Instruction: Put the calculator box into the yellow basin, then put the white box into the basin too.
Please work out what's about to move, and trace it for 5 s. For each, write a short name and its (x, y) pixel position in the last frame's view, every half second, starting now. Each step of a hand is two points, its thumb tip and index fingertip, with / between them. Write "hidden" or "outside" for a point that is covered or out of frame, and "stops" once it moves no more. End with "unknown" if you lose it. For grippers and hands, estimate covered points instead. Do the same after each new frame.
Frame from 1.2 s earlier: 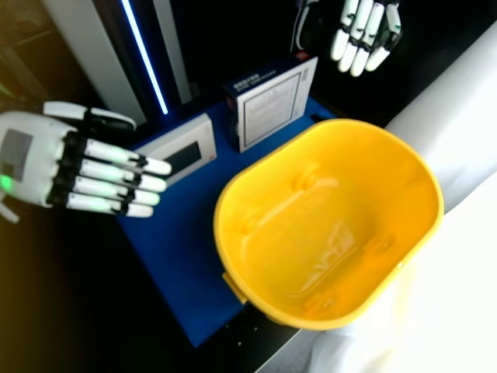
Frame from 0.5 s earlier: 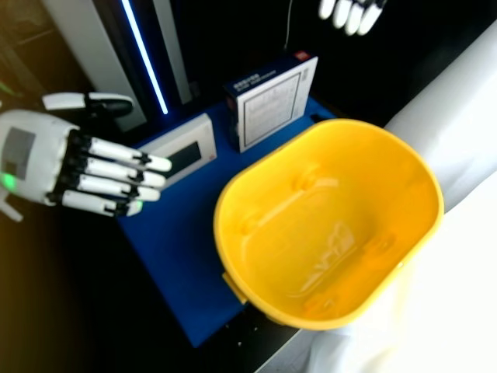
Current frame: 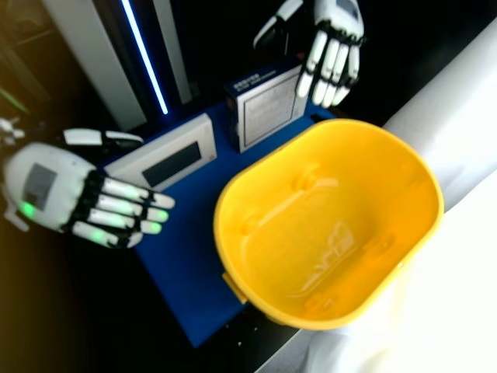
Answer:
dark blue and white calculator box: (272, 102) (271, 101) (271, 93) (278, 68) (302, 63) (326, 59) (337, 121) (348, 183) (339, 214) (317, 223) (313, 225)
white box with dark rectangle: (163, 159) (173, 163) (174, 152) (178, 137) (180, 141) (182, 145) (187, 138) (192, 132) (188, 109) (179, 74) (180, 64)
left robot hand: (143, 141)/(174, 204) (160, 155)/(194, 206) (148, 155)/(180, 182) (145, 141)/(182, 163) (148, 144)/(184, 166) (151, 147)/(186, 169) (154, 142)/(191, 162) (158, 136)/(195, 154) (153, 112)/(190, 128) (143, 74)/(179, 89) (140, 63)/(176, 78)
right robot hand: (255, 47)/(301, 96) (264, 62)/(301, 114) (278, 57)/(290, 92) (292, 25)/(307, 58) (326, 13)/(345, 32) (359, 0)/(383, 6) (360, 61)/(427, 87) (362, 121)/(472, 168) (383, 128)/(492, 175) (418, 98)/(495, 133) (426, 111)/(495, 149)

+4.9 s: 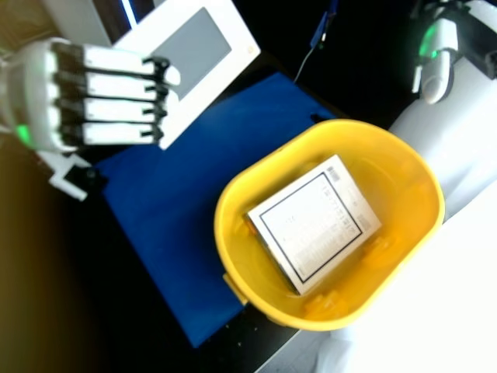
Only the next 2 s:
white box with dark rectangle: (181, 64) (175, 68) (245, 75) (287, 141) (328, 206)
left robot hand: (143, 62)/(179, 77) (127, 66)/(166, 84) (198, 72)/(241, 89) (253, 100)/(333, 112) (307, 129)/(424, 134)
right robot hand: (429, 102)/(495, 136) (411, 147)/(495, 200) (415, 144)/(495, 194) (418, 128)/(495, 173) (421, 111)/(495, 152)

